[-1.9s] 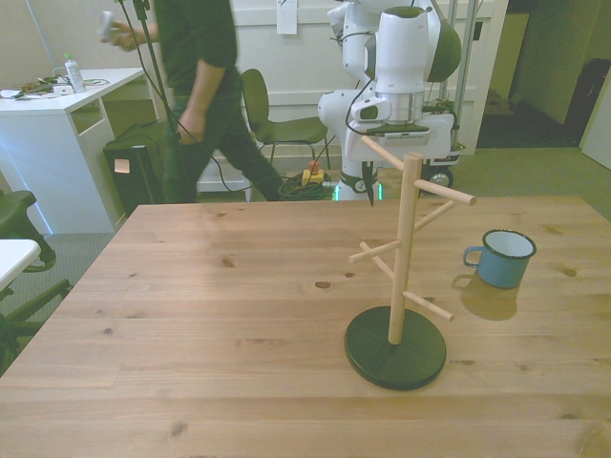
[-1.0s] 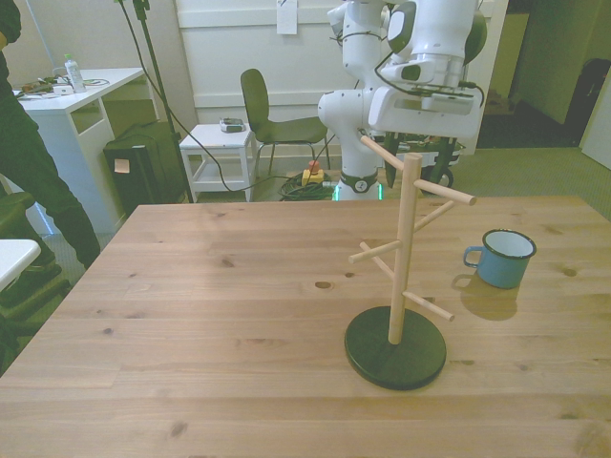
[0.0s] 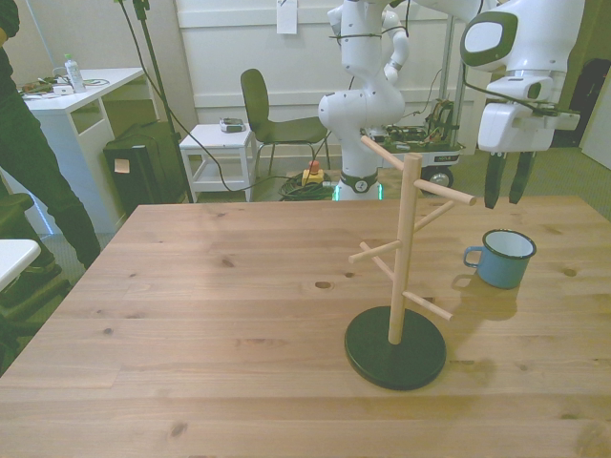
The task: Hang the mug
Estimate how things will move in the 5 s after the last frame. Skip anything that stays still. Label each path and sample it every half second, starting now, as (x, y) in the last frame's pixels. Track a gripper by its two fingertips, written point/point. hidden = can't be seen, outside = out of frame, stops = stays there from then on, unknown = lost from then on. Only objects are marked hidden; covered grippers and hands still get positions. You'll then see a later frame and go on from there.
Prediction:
blue enamel mug: (501, 259) (501, 259) (501, 259) (504, 259) (506, 260) (507, 260) (507, 260) (500, 264) (473, 247) (484, 222) (517, 208)
robot gripper: (490, 208)/(514, 203) (500, 232)/(522, 223) (513, 249)/(532, 237) (524, 257)/(541, 245) (527, 261)/(543, 249) (522, 262)/(537, 252) (521, 261)/(529, 254) (512, 263)/(519, 256) (491, 241)/(498, 238) (504, 213)/(512, 211) (539, 197)/(547, 197)

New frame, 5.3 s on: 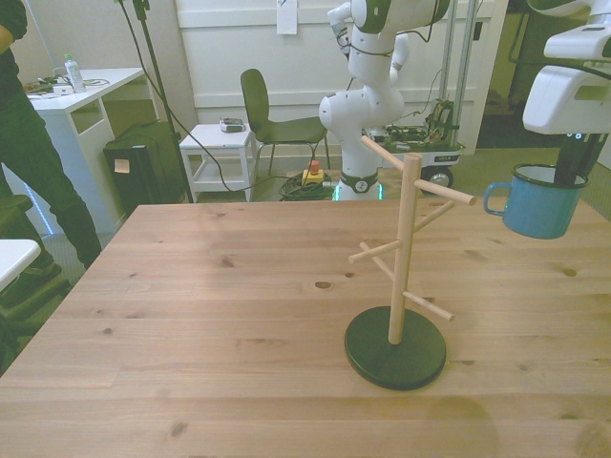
blue enamel mug: (538, 201) (545, 211) (551, 220) (548, 221) (546, 222) (542, 221) (532, 215) (521, 210) (508, 207) (493, 204) (481, 206)
robot gripper: (562, 189)/(570, 190) (569, 199)/(577, 200) (577, 210)/(584, 210) (575, 211)/(583, 211) (574, 212)/(582, 212) (571, 212)/(578, 212) (561, 206)/(569, 207) (552, 202)/(559, 206) (538, 199)/(546, 206) (523, 197)/(530, 205) (512, 199)/(519, 208)

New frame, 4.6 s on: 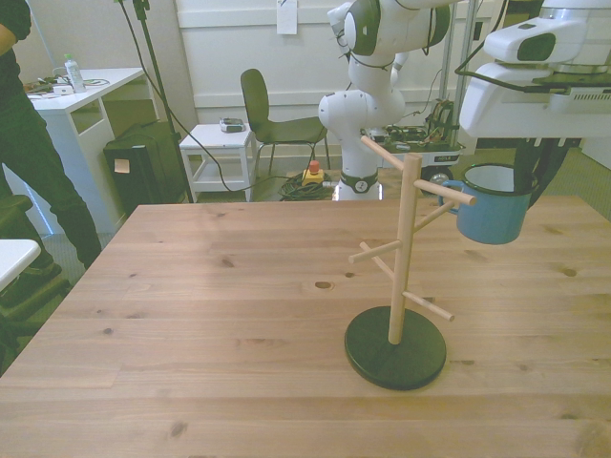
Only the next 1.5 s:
blue enamel mug: (490, 203) (478, 206) (465, 209) (459, 212)
robot gripper: (520, 197)/(527, 205) (510, 199)/(516, 209) (496, 202)/(502, 213) (488, 205)/(494, 218)

